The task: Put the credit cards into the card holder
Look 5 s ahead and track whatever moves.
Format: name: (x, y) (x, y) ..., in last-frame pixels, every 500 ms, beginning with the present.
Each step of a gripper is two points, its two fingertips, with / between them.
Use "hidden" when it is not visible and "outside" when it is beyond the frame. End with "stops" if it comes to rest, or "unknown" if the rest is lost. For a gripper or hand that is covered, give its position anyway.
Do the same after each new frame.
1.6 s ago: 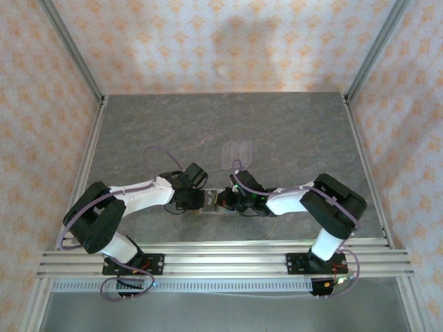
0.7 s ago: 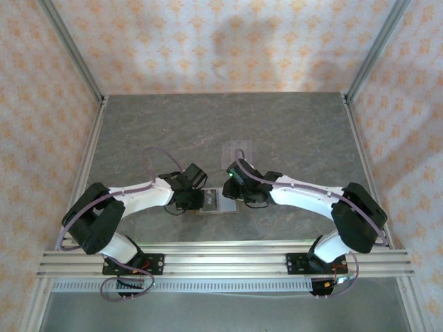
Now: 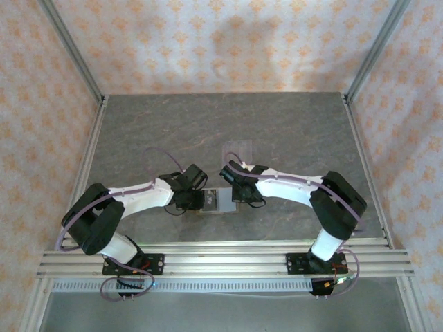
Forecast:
beige card holder: (217, 201) (225, 200) (232, 199) (237, 198) (237, 198) (237, 198) (235, 197) (232, 196) stops
robot's left gripper: (198, 206)/(198, 206) (222, 200)/(222, 200) (212, 204)/(216, 203) (190, 211)/(198, 210) (204, 194)/(213, 194) (236, 190)/(241, 191) (220, 197)/(224, 198) stops
robot's right gripper: (245, 195)/(245, 195) (239, 184)/(239, 184) (224, 186)/(224, 186) (213, 185)/(221, 189) (243, 172)/(248, 174) (254, 192)/(260, 195) (247, 193)/(256, 198) (244, 192)/(253, 199) (242, 188)/(250, 196) (240, 186)/(248, 194) (236, 192)/(236, 192)

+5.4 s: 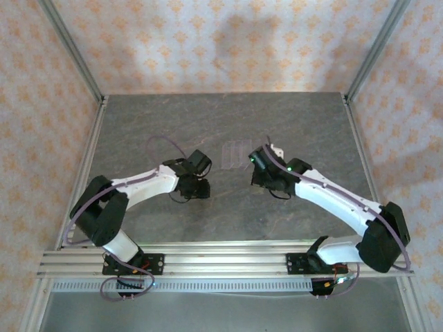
beige card holder: hidden (252, 201) (243, 201) stops
robot's left gripper: (200, 194)/(206, 194) (171, 193)/(179, 191) (187, 192)/(195, 192) (228, 197)/(235, 199) (227, 198)/(234, 200) (227, 200)/(234, 202) stops
robot's right gripper: (262, 177)/(262, 177) (243, 197)/(250, 196) (248, 184)/(257, 185) (259, 195)/(265, 196) (256, 195)/(259, 195) (256, 196)/(256, 196) (251, 195)/(251, 195) (247, 197)/(247, 197) stops

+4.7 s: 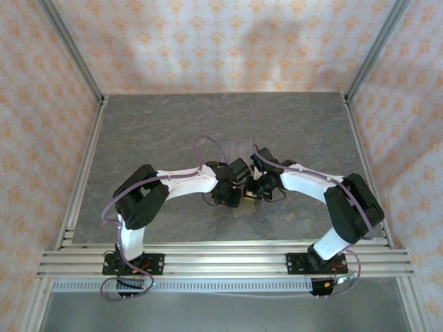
robot's left gripper: (228, 202)/(235, 204) (228, 202)/(235, 204) (229, 202)/(235, 204) (229, 202)/(235, 204) (229, 202)/(235, 204) (229, 202)/(235, 204) (229, 203)/(235, 204) (229, 203)/(235, 204) (228, 200)/(234, 201) (222, 191)/(229, 192) (221, 198)/(228, 198)

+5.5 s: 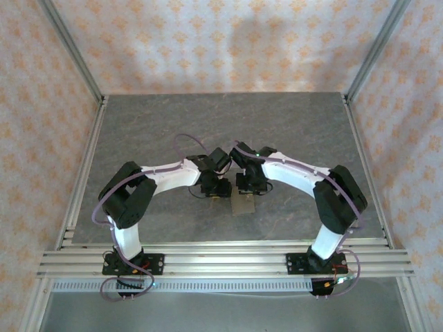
robot's left gripper: (220, 194)/(228, 195) (217, 195)/(225, 195) (215, 191)/(223, 191) (218, 192)/(226, 192) (226, 197)/(233, 197) (228, 197)/(234, 197) (228, 197)/(235, 197) (228, 197)/(235, 197) (208, 172)/(222, 171) (128, 157)/(155, 147) (111, 168)/(135, 159)
robot's right gripper: (244, 193)/(249, 193) (244, 193)/(248, 193) (247, 197)/(249, 196) (249, 196)/(249, 196) (245, 197)/(245, 197) (244, 198)/(244, 198) (244, 199)/(244, 199) (244, 199)/(244, 199) (231, 171)/(247, 176) (287, 143)/(313, 150) (306, 156)/(329, 163)

